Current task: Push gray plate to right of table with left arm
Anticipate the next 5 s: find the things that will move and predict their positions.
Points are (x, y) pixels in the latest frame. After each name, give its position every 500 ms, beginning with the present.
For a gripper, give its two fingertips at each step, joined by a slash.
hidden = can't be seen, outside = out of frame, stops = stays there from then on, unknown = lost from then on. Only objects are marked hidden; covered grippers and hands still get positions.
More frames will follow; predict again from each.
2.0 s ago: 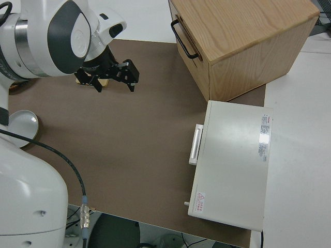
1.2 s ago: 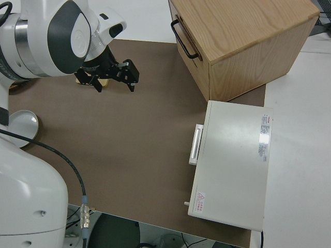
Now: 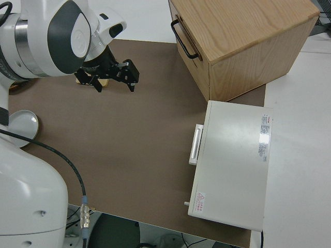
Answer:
gray plate: (20, 129) (20, 129) (20, 129) (20, 129) (20, 129) (22, 130) (24, 131) (33, 132) (54, 135) (74, 138) (95, 140)
left gripper: outside outside outside outside (10, 131)/(8, 133) (11, 131)/(9, 133) (12, 131)/(10, 134) (19, 132)/(17, 135) (39, 136)/(37, 139) (58, 139)/(57, 142) (79, 143)/(78, 145)

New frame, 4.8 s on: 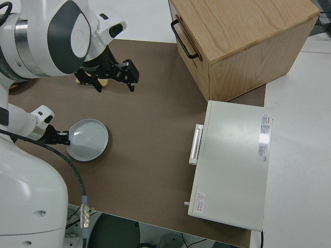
gray plate: (87, 140) (108, 141) (120, 141) (123, 141) stops
left gripper: (70, 142)/(69, 144) (92, 144)/(91, 147) (104, 144)/(103, 147) (106, 140)/(98, 145) (105, 135)/(89, 142) (86, 119)/(65, 125) (53, 97)/(31, 100) outside outside outside outside

